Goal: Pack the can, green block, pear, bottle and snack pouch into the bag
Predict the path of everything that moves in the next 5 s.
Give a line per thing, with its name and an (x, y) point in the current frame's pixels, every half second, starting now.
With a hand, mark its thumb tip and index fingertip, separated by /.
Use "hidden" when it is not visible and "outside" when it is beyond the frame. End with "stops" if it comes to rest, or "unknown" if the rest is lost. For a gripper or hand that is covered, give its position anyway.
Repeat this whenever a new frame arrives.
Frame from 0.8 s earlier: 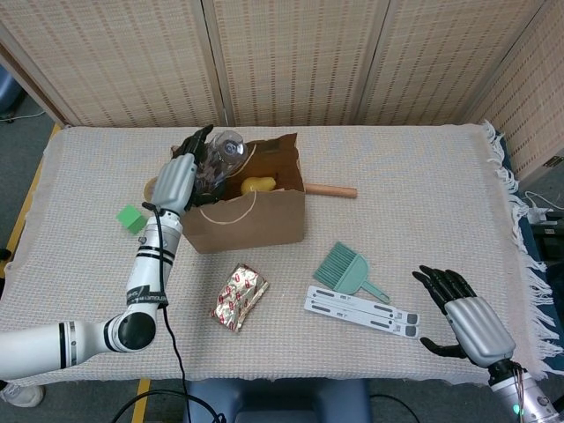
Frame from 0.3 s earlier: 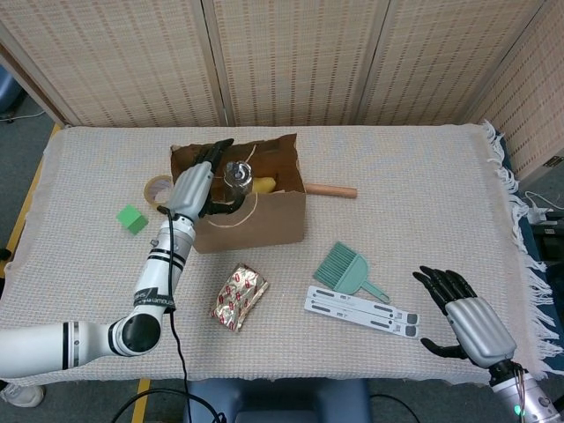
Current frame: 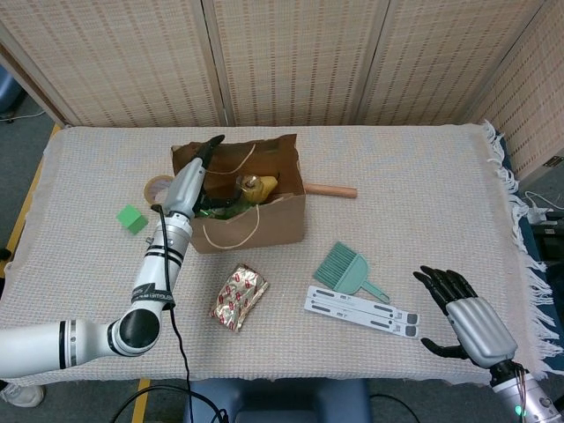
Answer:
silver and red snack pouch: (239, 297) (239, 297) (239, 297) (239, 297) (239, 297) (239, 297) (245, 285) (246, 283) (247, 283) (232, 287) (200, 279)
left robot hand: (240, 183)/(224, 136) (186, 184)/(177, 133) (151, 223)/(157, 189) (145, 305)/(170, 285) (210, 300)/(221, 290) (241, 302)/(256, 296) (246, 283)/(259, 277) (240, 275)/(252, 263) (238, 278)/(250, 267) (230, 286)/(235, 280) (203, 281)/(207, 274)

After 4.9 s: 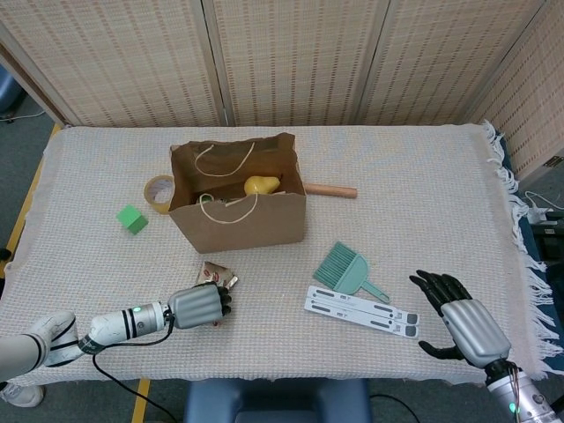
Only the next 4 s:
silver and red snack pouch: (213, 292) (148, 230) (156, 188) (217, 176) (260, 170) hidden hidden hidden hidden
left robot hand: (214, 290)/(217, 284) (159, 245)/(167, 233) (163, 215)/(175, 194) (219, 207)/(235, 181) (260, 198)/(276, 174) (269, 197)/(293, 158) (218, 205)/(234, 158) (149, 231)/(153, 179) (84, 296)/(79, 249)

